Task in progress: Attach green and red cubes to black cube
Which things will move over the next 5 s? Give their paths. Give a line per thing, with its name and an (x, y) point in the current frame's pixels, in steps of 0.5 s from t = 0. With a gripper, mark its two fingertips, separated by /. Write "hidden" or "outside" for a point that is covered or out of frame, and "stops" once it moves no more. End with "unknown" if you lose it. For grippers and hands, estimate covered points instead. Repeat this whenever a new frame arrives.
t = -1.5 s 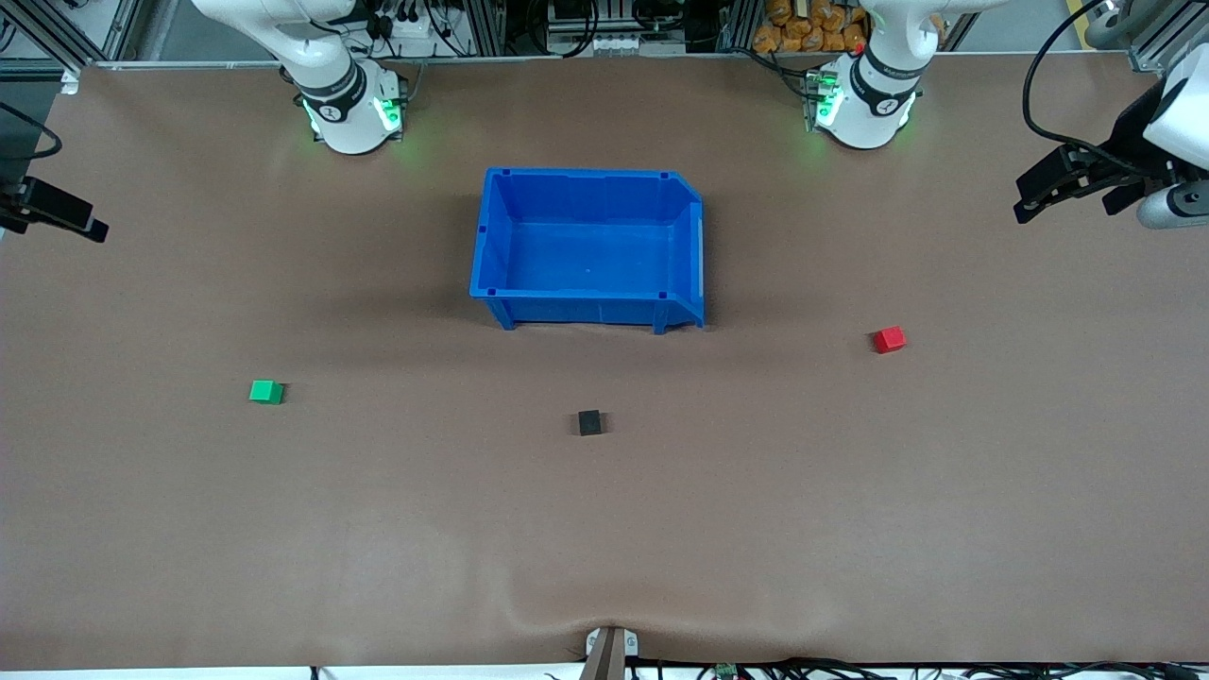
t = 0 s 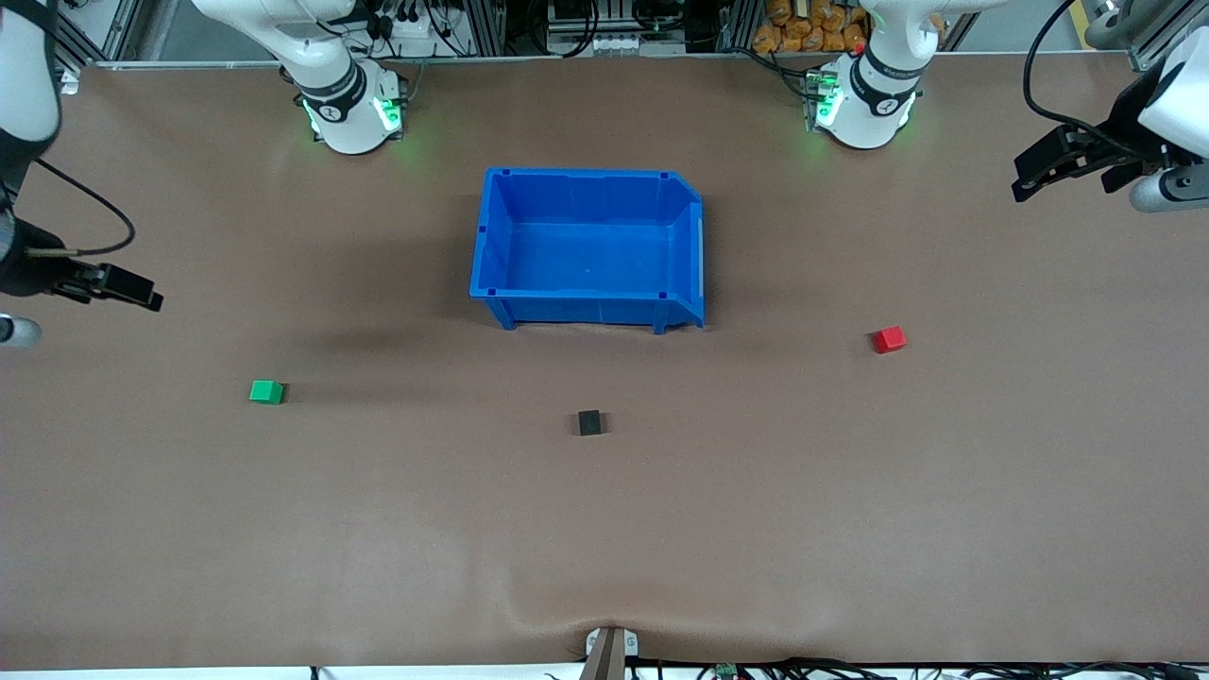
green cube: (266, 391) (266, 391) (266, 391) (266, 391) (266, 391) (267, 391) (269, 394) (263, 405) (274, 414) (305, 418) (372, 431)
robot's left gripper: (1025, 201)/(1109, 191) (1015, 211)/(1097, 201) (995, 236)/(1073, 227) (962, 263)/(1033, 256) (932, 290)/(996, 283) (925, 320)/(981, 304) (914, 338)/(963, 314) (897, 352)/(942, 327) (884, 360)/(926, 337) (895, 359)/(932, 338) (894, 357)/(930, 337)
robot's right gripper: (95, 298)/(159, 305) (166, 345)/(221, 349) (199, 376)/(250, 373) (228, 385)/(276, 382) (240, 391)/(287, 389) (248, 392)/(284, 389) (265, 388)/(285, 385) (250, 406)/(269, 397) (265, 417)/(281, 401) (291, 427)/(303, 408) (383, 443)/(390, 422)

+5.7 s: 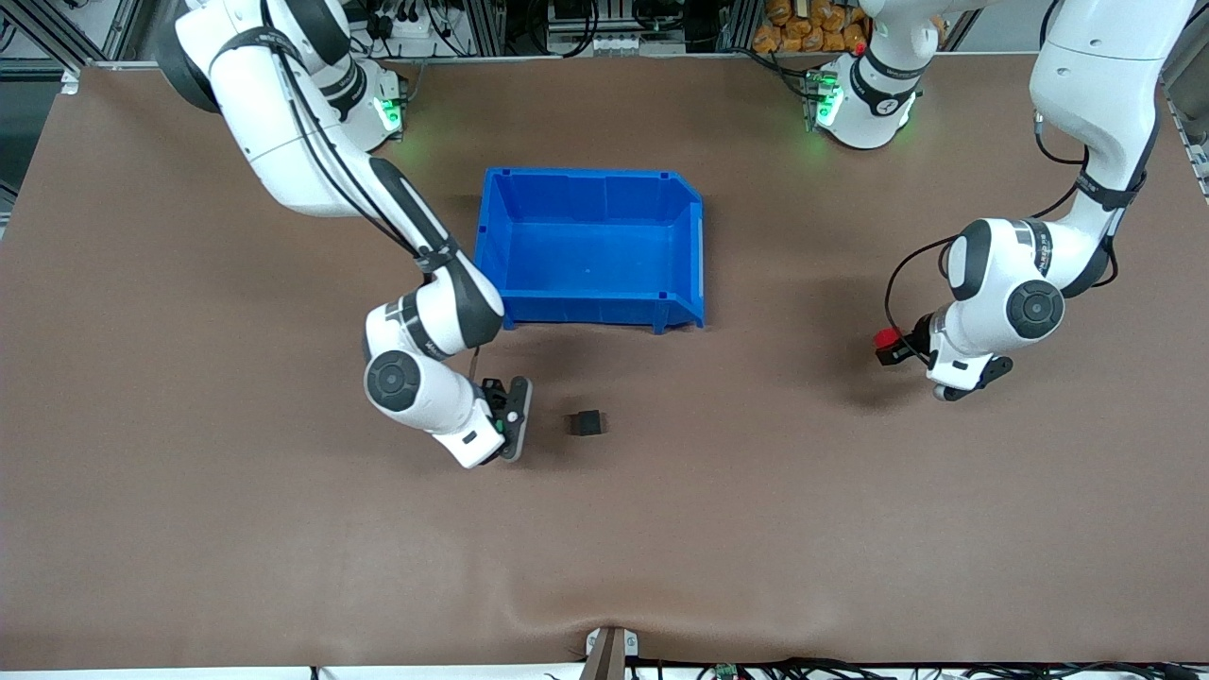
red cube: (890, 340) (890, 340) (872, 345) (852, 351) (832, 356) (771, 376) (709, 406) (668, 421) (646, 420) (631, 419) (622, 419)
robot's left gripper: (887, 355)/(920, 337) (889, 350)/(909, 339) (888, 351)/(904, 341) (863, 361)/(877, 348) (840, 369)/(852, 354) (771, 385)/(781, 367) (718, 426)/(725, 407) (670, 441)/(673, 421) (648, 431)/(648, 410) (626, 431)/(625, 411) (620, 431)/(620, 411)
robot's right gripper: (504, 440)/(508, 419) (537, 431)/(539, 410) (549, 435)/(551, 414) (560, 432)/(562, 411) (561, 444)/(566, 397) (524, 463)/(535, 412) (439, 470)/(459, 415) (276, 468)/(320, 413) (135, 409)/(201, 364) (35, 335)/(108, 306) (34, 277)/(111, 269)

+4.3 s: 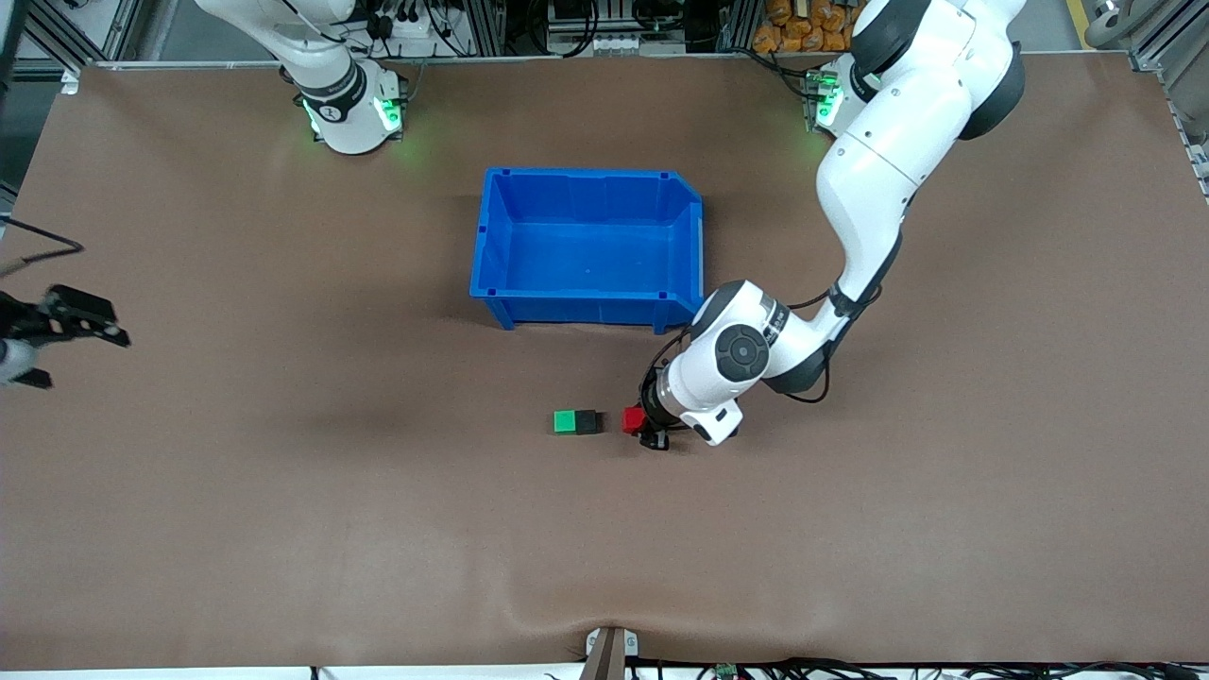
red cube: (635, 419) (626, 419) (617, 419) (612, 419) (610, 419) (605, 414) stops
robot's left gripper: (639, 429)/(638, 408) (621, 431)/(621, 410) (619, 431)/(619, 411) (618, 429)/(618, 410) (615, 429)/(616, 409) (608, 425)/(608, 405) (610, 423)/(610, 403) (611, 413)/(610, 393) (619, 423)/(618, 386) (650, 426)/(658, 372) (741, 367)/(771, 310)
robot's right gripper: (50, 377)/(122, 338) (41, 298)/(116, 287) (48, 252)/(121, 249) (68, 235)/(139, 238) (63, 217)/(136, 220) (62, 216)/(136, 218) (63, 216)/(137, 218) (56, 211)/(130, 215) stops

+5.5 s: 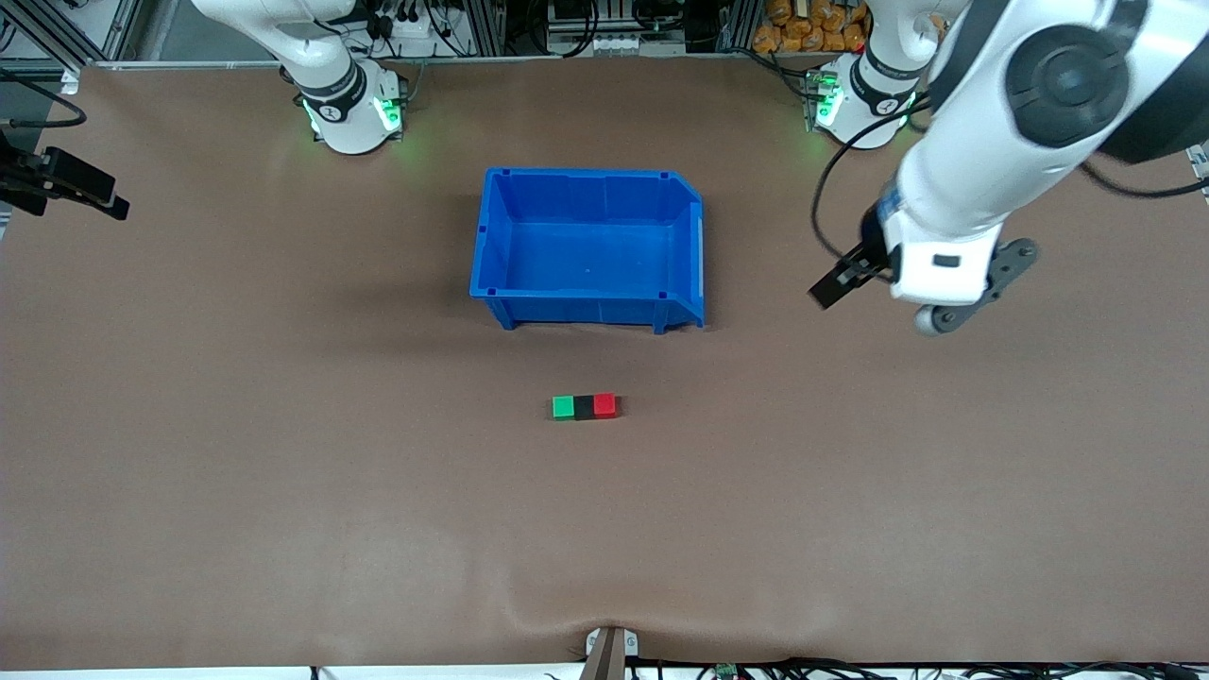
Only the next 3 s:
robot's left gripper: (830, 297)/(884, 251) (928, 243)/(996, 205) (1019, 189)/(1093, 154) (1048, 198)/(1131, 177) (1034, 211)/(1116, 195) (1054, 203)/(1140, 191) (1073, 204)/(1161, 197)

